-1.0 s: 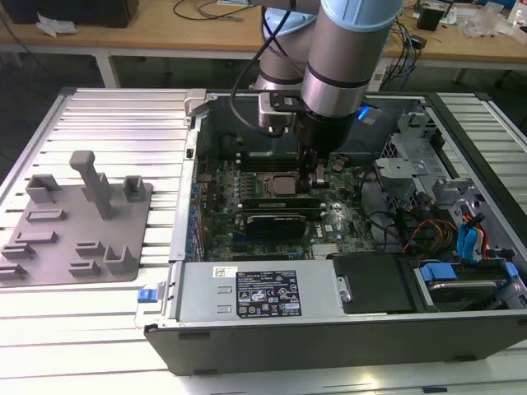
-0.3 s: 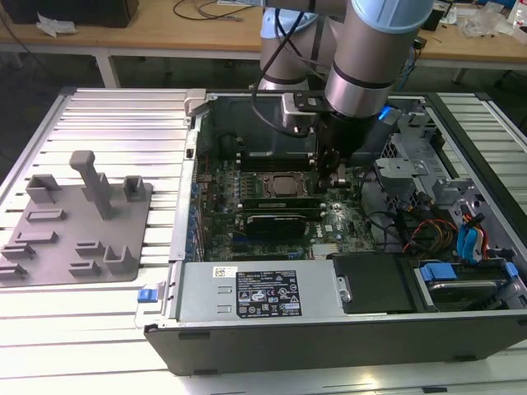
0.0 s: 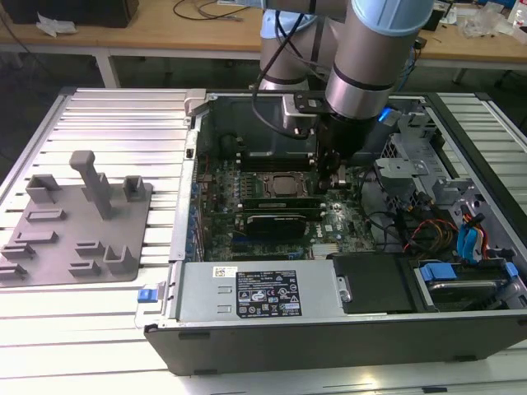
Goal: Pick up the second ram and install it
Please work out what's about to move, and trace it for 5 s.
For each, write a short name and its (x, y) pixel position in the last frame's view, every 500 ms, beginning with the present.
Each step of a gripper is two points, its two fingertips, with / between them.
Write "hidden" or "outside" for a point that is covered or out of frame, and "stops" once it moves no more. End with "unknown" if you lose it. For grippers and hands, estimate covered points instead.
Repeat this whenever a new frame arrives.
gripper: (312, 204)/(312, 204) (311, 208)/(311, 208) (311, 210)/(311, 210) (310, 212)/(310, 212) (310, 212)/(310, 212) (310, 212)/(310, 212) (311, 207)/(311, 207) (311, 207)/(311, 207) (302, 207)/(302, 207) (284, 207)/(284, 207) (264, 207)/(264, 207)

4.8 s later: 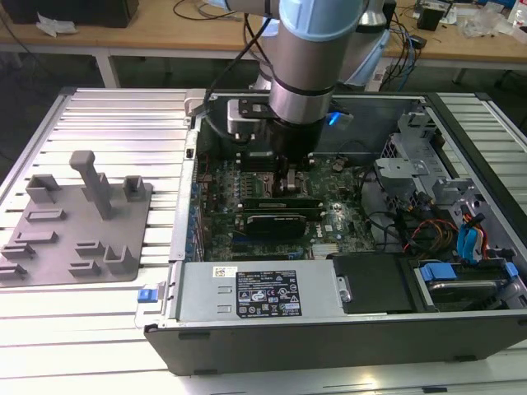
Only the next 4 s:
gripper: (271, 207)/(271, 207) (264, 207)/(264, 207) (260, 210)/(260, 210) (259, 212)/(259, 212) (259, 213)/(259, 213) (259, 209)/(259, 209) (260, 204)/(260, 204) (272, 205)/(272, 205) (278, 205)/(278, 205)

